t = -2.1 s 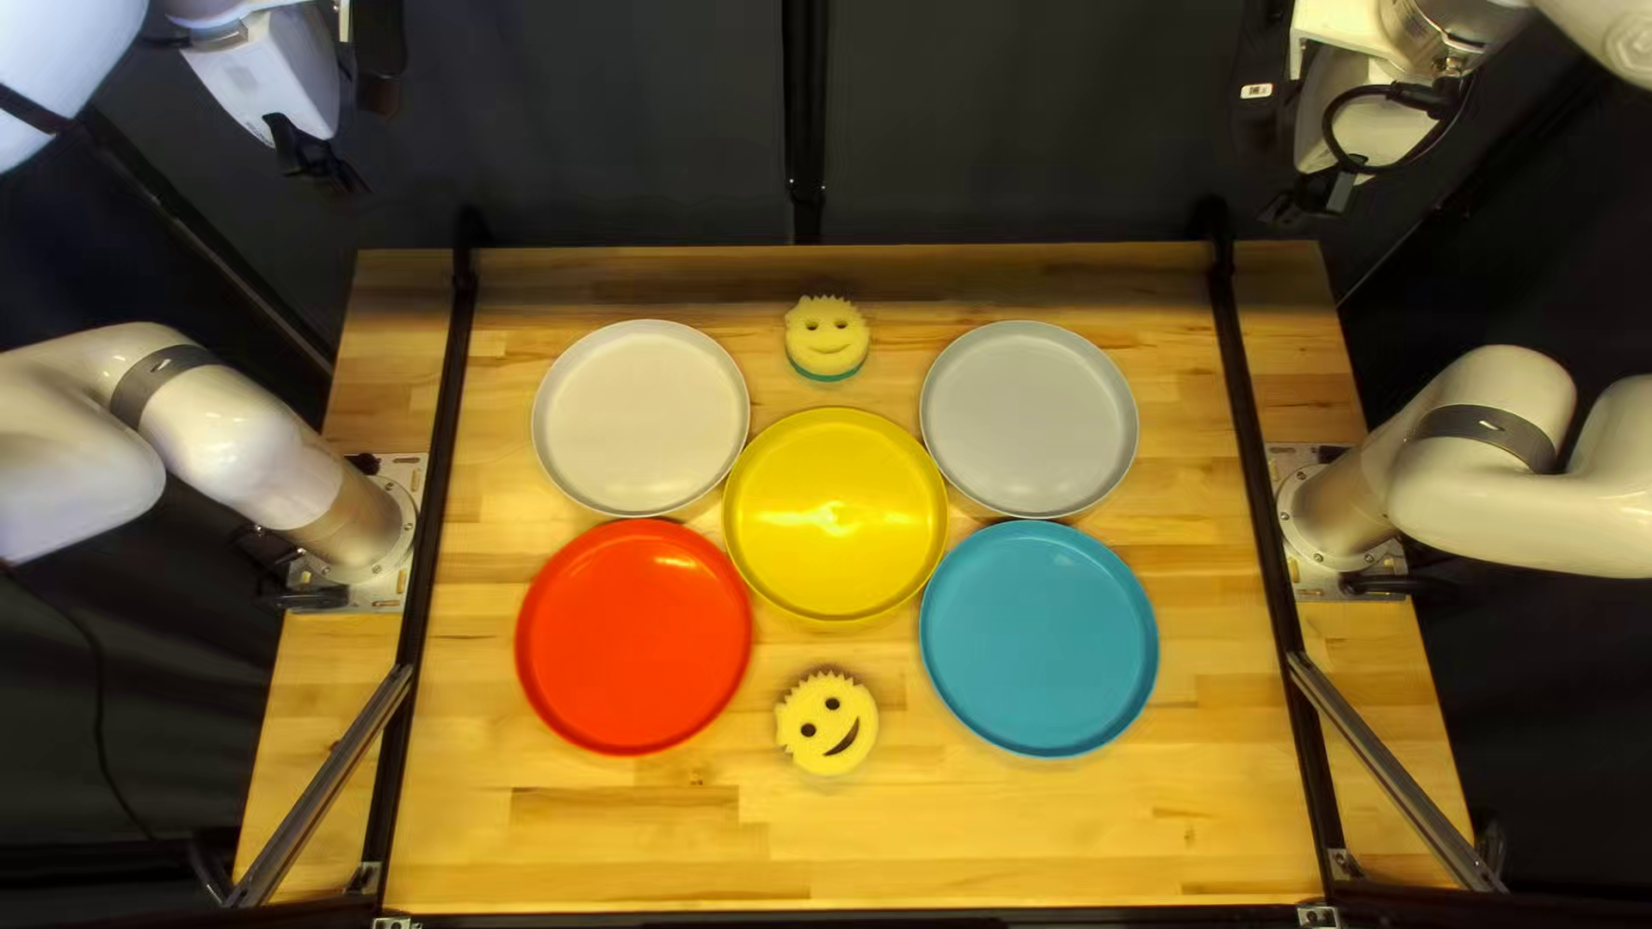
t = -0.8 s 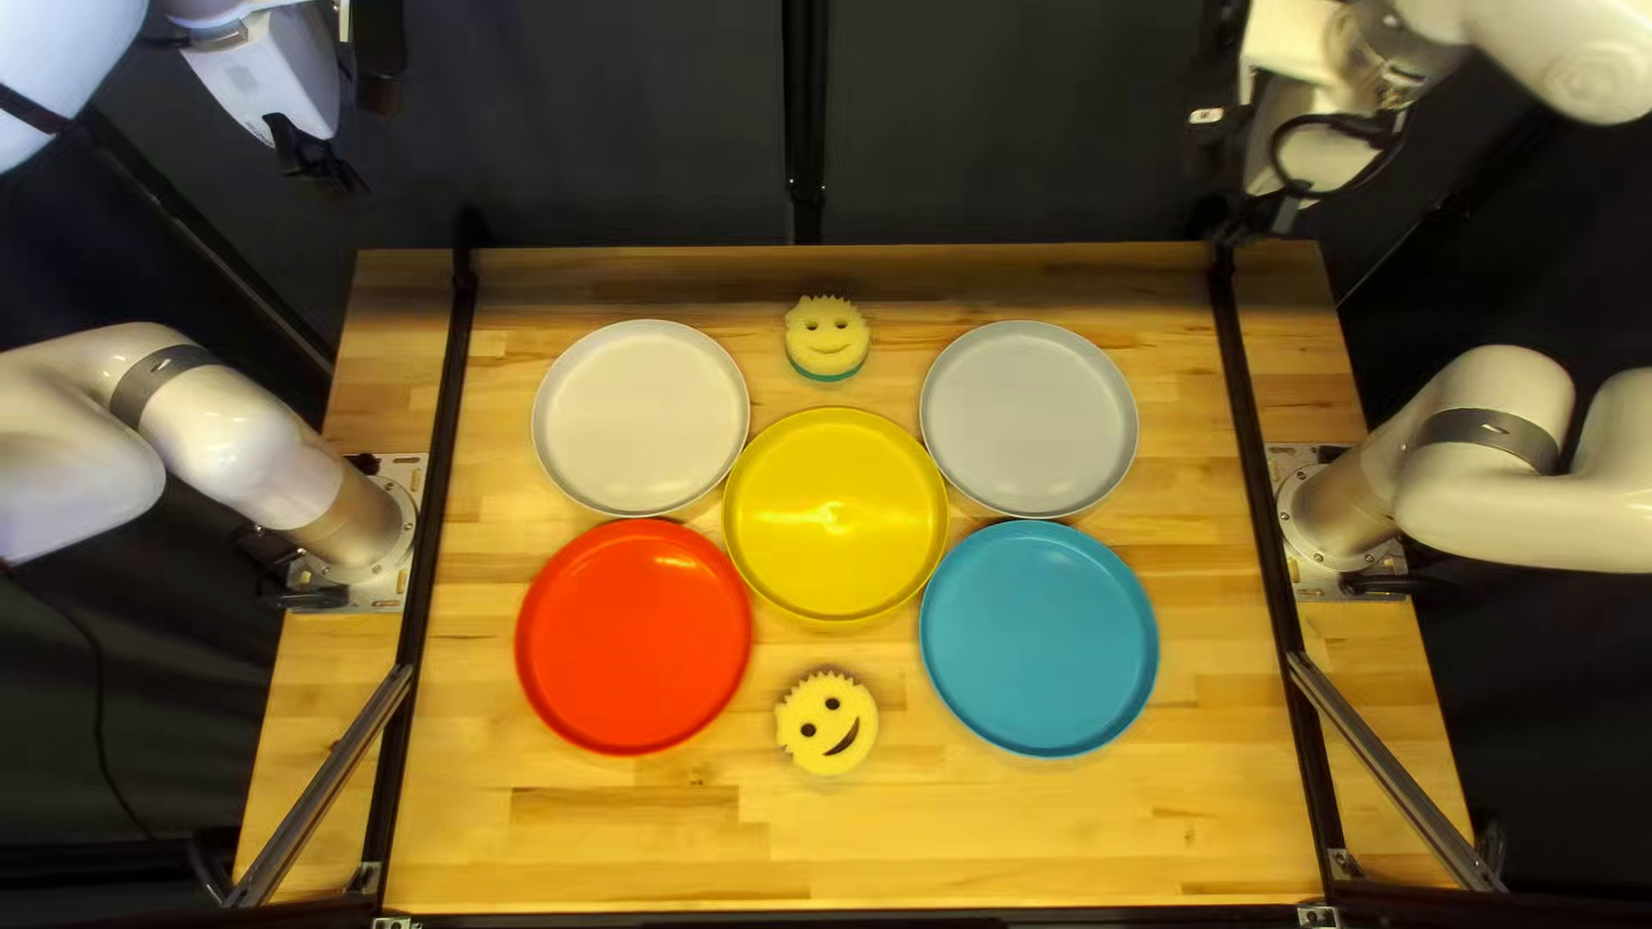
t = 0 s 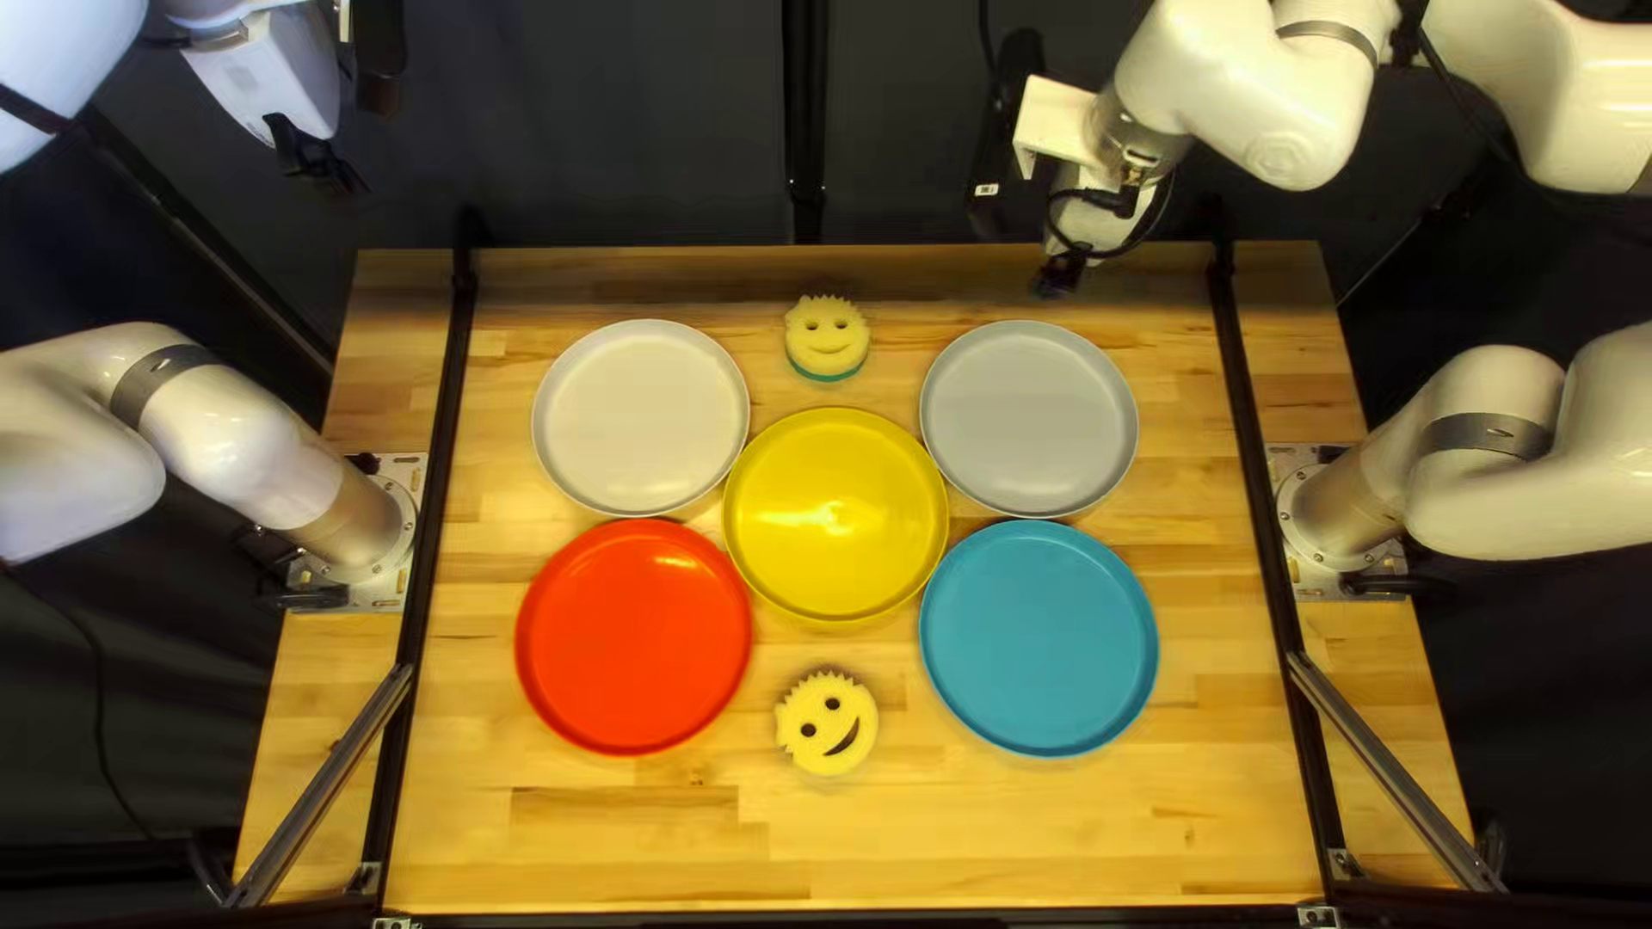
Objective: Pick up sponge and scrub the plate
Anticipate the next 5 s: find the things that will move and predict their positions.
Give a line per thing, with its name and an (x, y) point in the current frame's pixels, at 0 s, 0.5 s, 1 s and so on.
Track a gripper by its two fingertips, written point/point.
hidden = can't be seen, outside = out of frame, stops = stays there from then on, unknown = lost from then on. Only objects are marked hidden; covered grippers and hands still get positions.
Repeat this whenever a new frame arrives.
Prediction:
robot's right gripper: (1049, 288)/(1066, 207) (1011, 293)/(1025, 216) (925, 288)/(953, 221) (914, 297)/(943, 231) (864, 297)/(898, 242) (844, 321)/(877, 269) (835, 336)/(864, 289) (850, 312)/(850, 312) (837, 327)/(869, 275) (840, 311)/(874, 264) (844, 320)/(867, 290)

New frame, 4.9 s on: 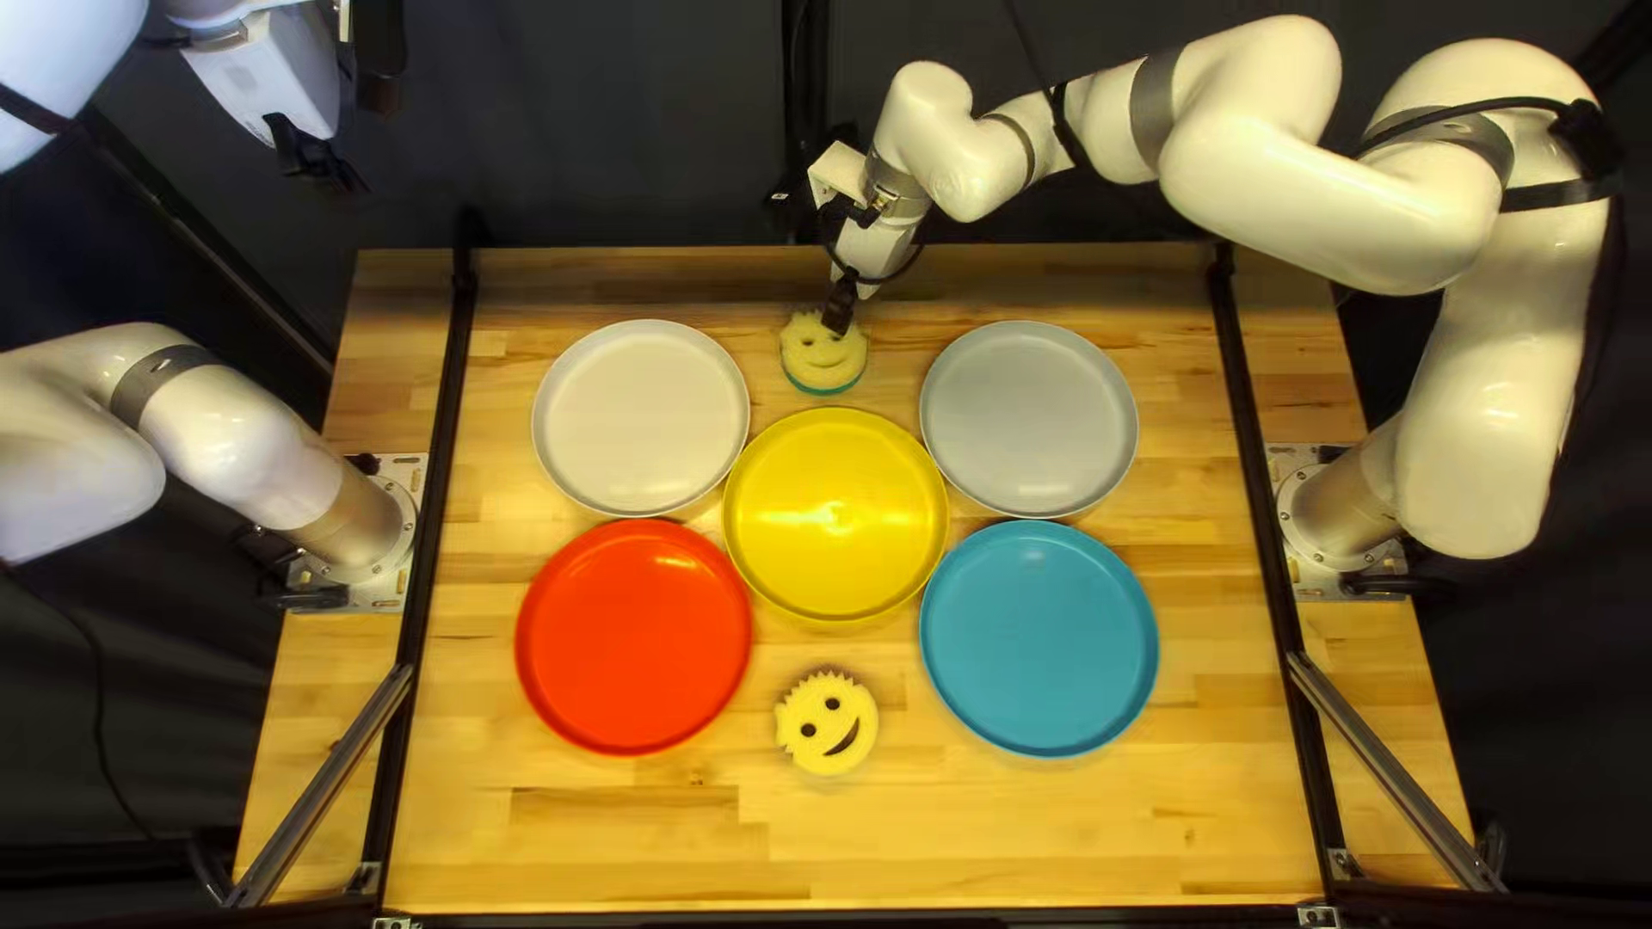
yellow and teal smiley sponge: (823, 354) (826, 351) (846, 334) (893, 321) (955, 349) (979, 373) (991, 395) (996, 422) (989, 437) (989, 430) (994, 414)
robot's right gripper: (841, 322)/(873, 279) (853, 316)/(853, 316) (864, 302)/(864, 302) (917, 288)/(917, 288) (978, 316)/(978, 316) (995, 319)/(995, 319) (999, 345)/(999, 345) (1012, 392)/(1012, 392) (1001, 405)/(1001, 405) (997, 387)/(997, 387) (997, 349)/(997, 349)

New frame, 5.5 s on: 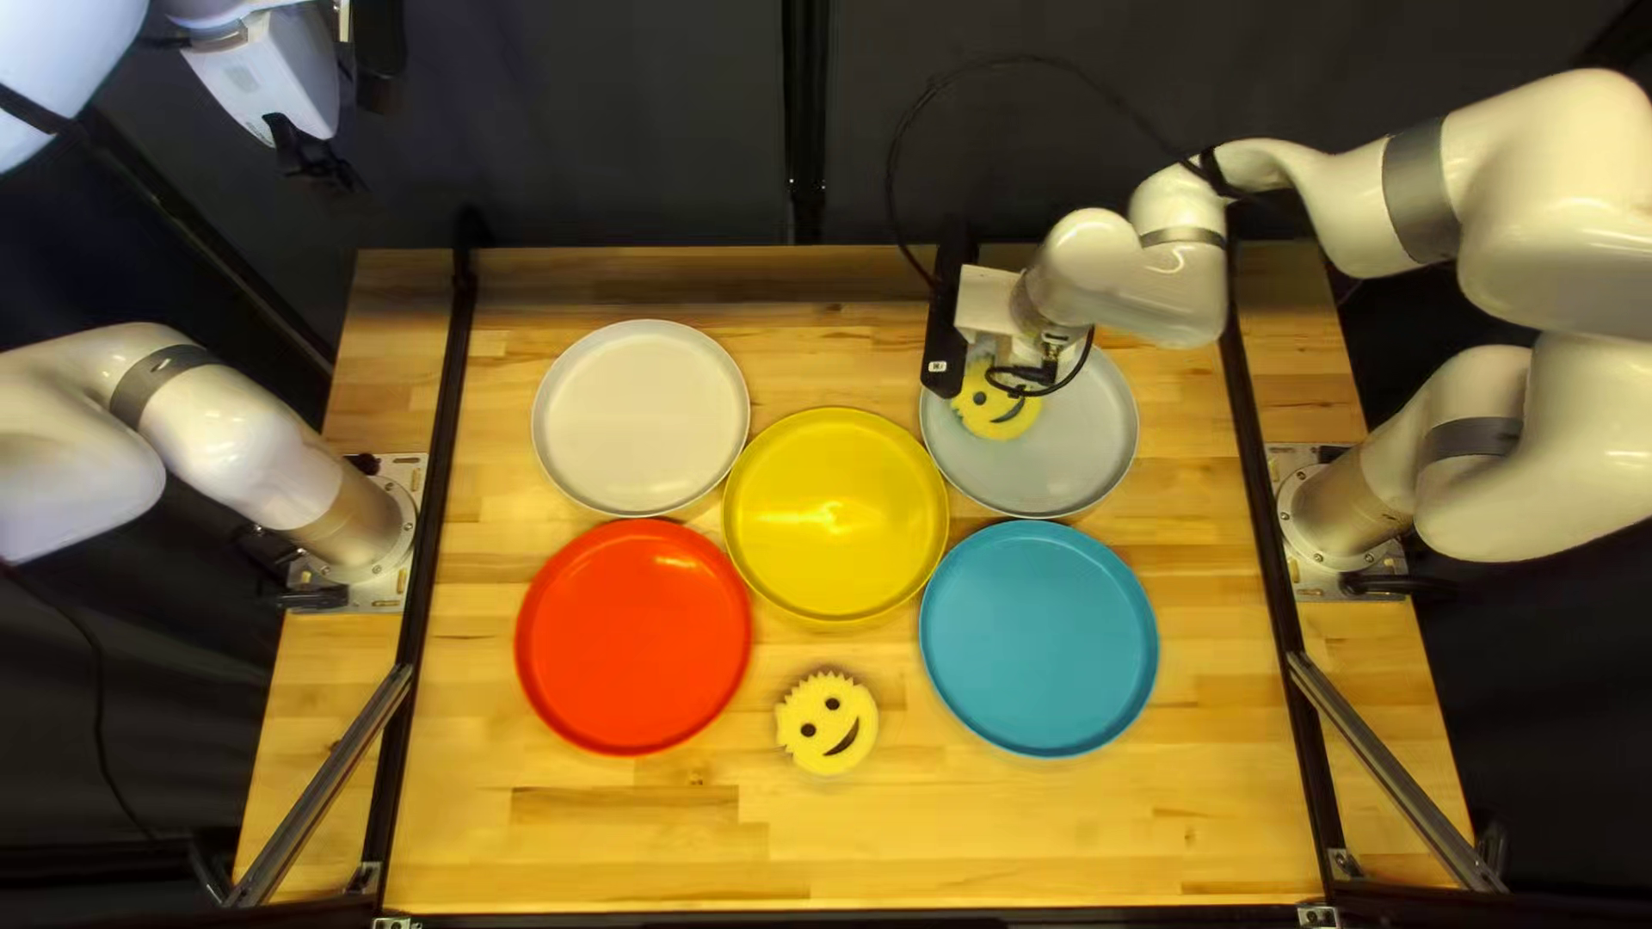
yellow and teal smiley sponge: (999, 397) (1005, 390) (1011, 383) (1019, 387) (1030, 405) (1048, 423) (1055, 394) (1060, 388) (1069, 426) (1070, 415) (1061, 384)
robot's right gripper: (1009, 364)/(1009, 364) (1032, 407)/(1032, 407) (1031, 385)/(1031, 385) (1028, 336)/(1028, 336) (1043, 369)/(1043, 369) (1060, 411)/(1060, 411) (1068, 370)/(1068, 370) (1069, 343)/(1069, 343) (1079, 391)/(1079, 391) (1081, 392)/(1081, 392) (1070, 348)/(1070, 348)

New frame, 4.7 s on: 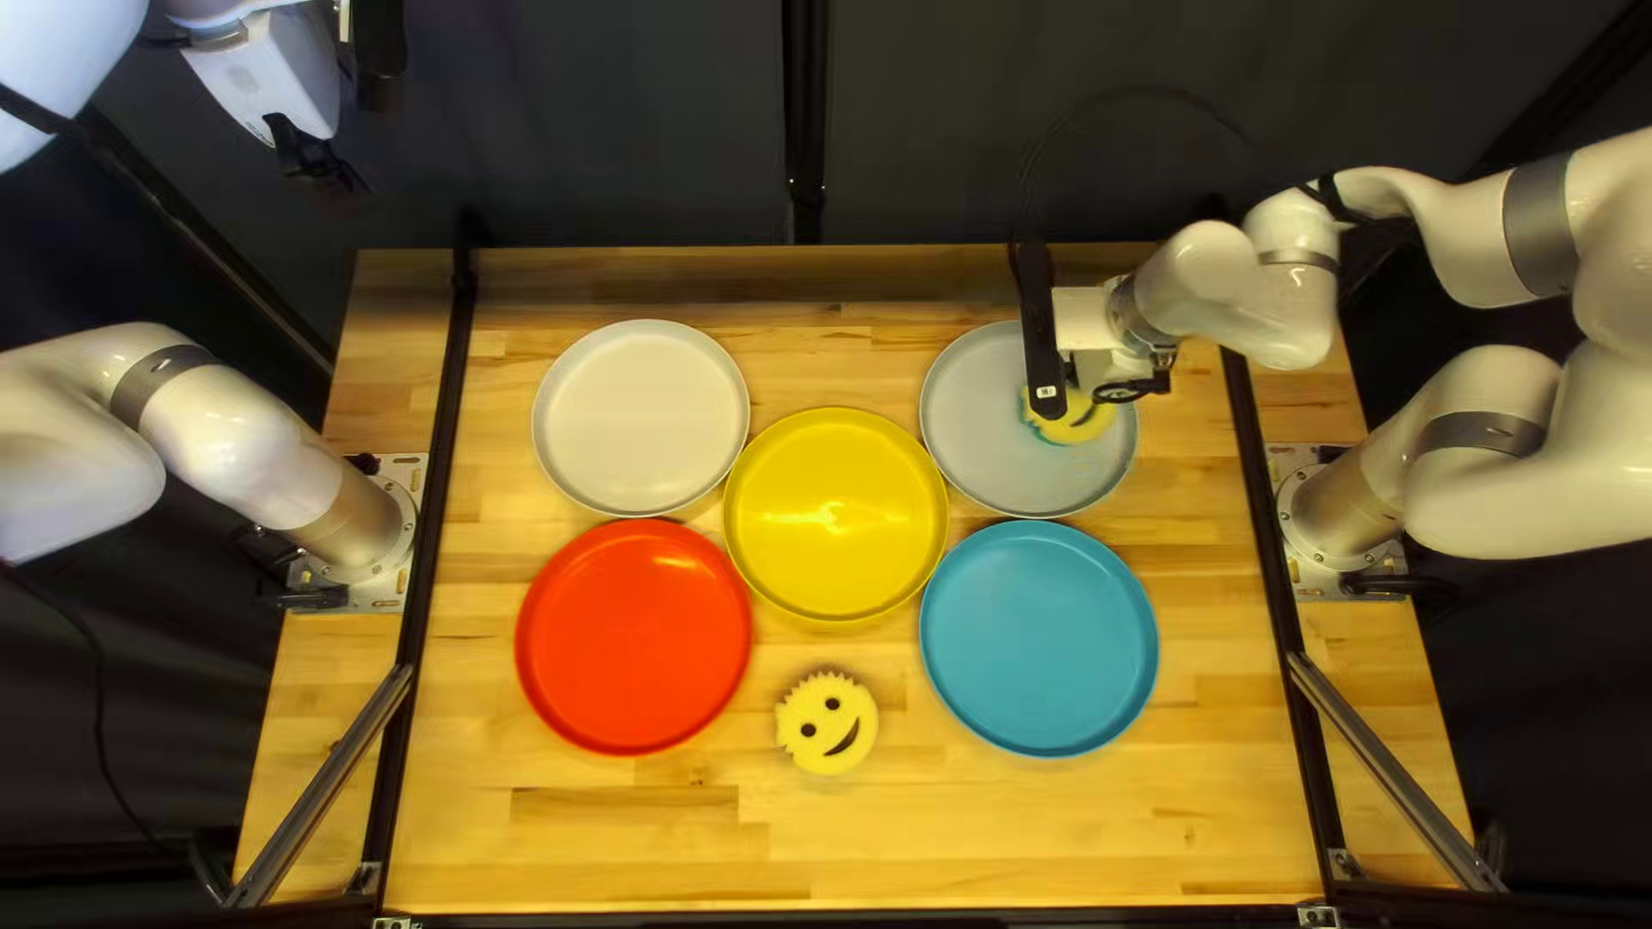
yellow and teal smiley sponge: (1069, 405) (1055, 370) (1046, 386) (1037, 402) (1028, 377) (1029, 396) (1032, 419) (1037, 444) (1040, 462) (1038, 498) (1037, 566)
robot's right gripper: (1077, 372)/(1077, 372) (1063, 335)/(1063, 335) (1066, 374)/(1066, 374) (1057, 404)/(1057, 404) (1041, 344)/(1041, 344) (1037, 354)/(1037, 354) (1044, 377)/(1044, 377) (1051, 413)/(1051, 413) (1056, 425)/(1056, 425) (1056, 437)/(1056, 437) (1049, 526)/(1049, 526)

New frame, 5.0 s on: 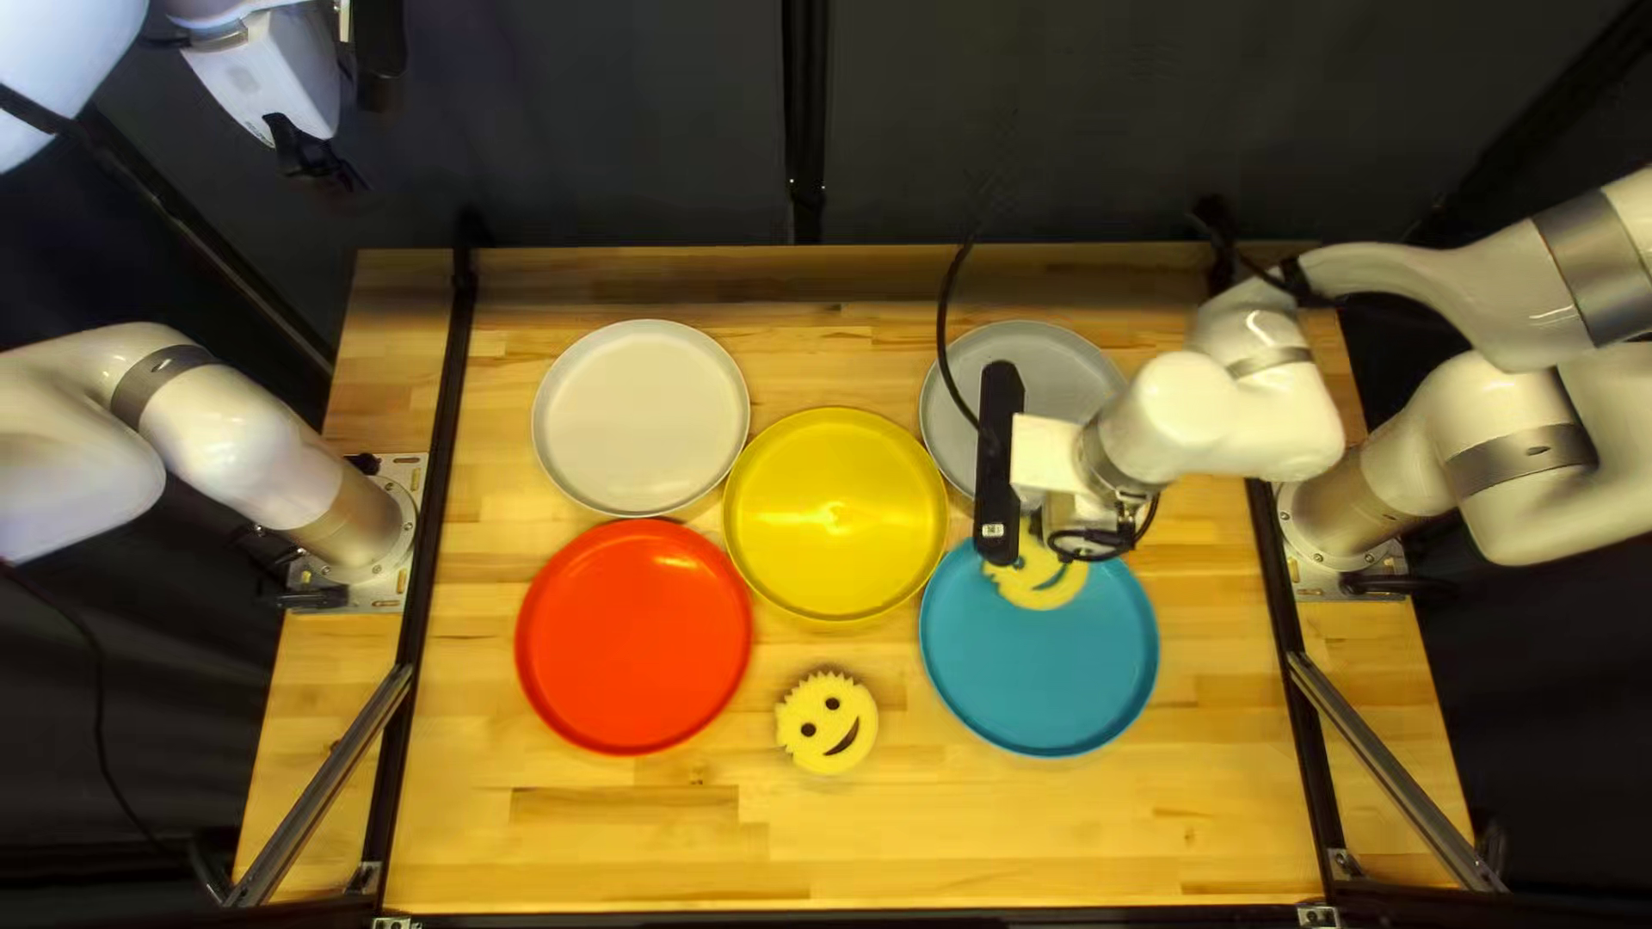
yellow and teal smiley sponge: (1035, 563) (1057, 600) (1074, 655) (1079, 667) (1074, 617) (1070, 582) (1075, 633) (1060, 674) (1035, 623) (1022, 621) (1013, 669)
robot's right gripper: (1048, 520)/(1048, 520) (1064, 560)/(1064, 560) (1081, 600)/(1081, 600) (1090, 628)/(1090, 628) (1082, 564)/(1082, 564) (1079, 537)/(1079, 537) (1082, 592)/(1082, 592) (1063, 635)/(1063, 635) (1042, 573)/(1042, 573) (1028, 577)/(1028, 577) (1022, 637)/(1022, 637)

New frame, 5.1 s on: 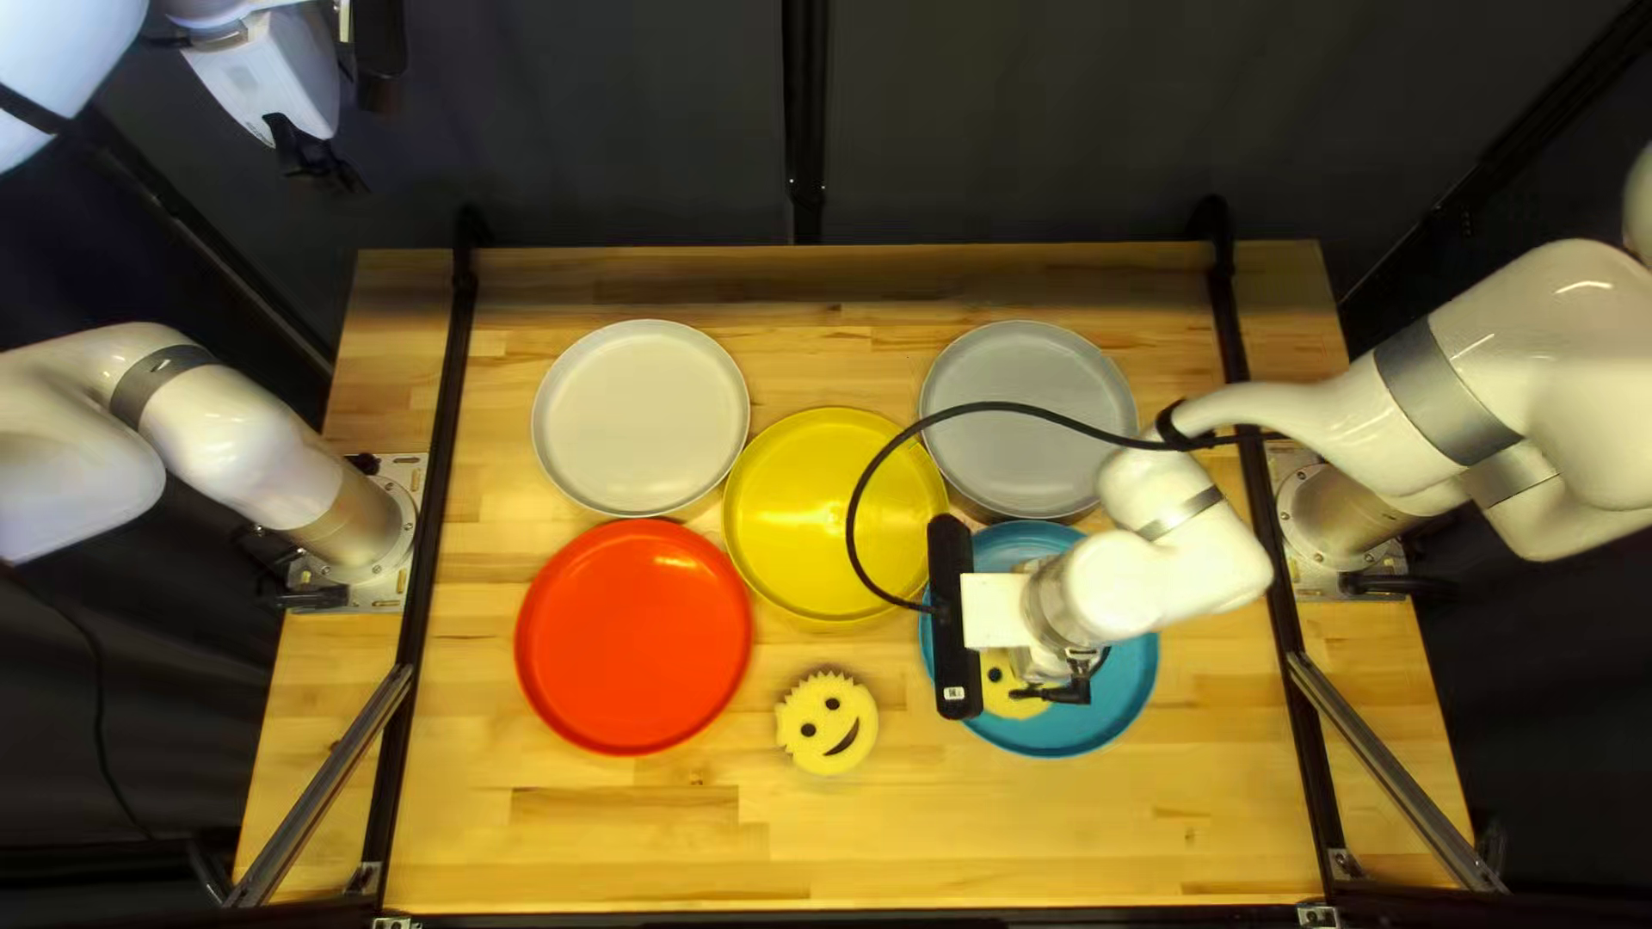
yellow and teal smiley sponge: (1012, 676) (1001, 620) (1005, 614) (1010, 646) (997, 623) (956, 576) (907, 546) (875, 526) (876, 526) (879, 514) (880, 493)
robot's right gripper: (1019, 635)/(1019, 635) (1005, 584)/(1005, 584) (1009, 556)/(1009, 556) (1012, 623)/(1012, 623) (1011, 584)/(1011, 584) (951, 515)/(951, 515) (889, 485)/(889, 485) (879, 489)/(879, 489) (880, 489)/(880, 489) (883, 490)/(883, 490) (887, 437)/(887, 437)

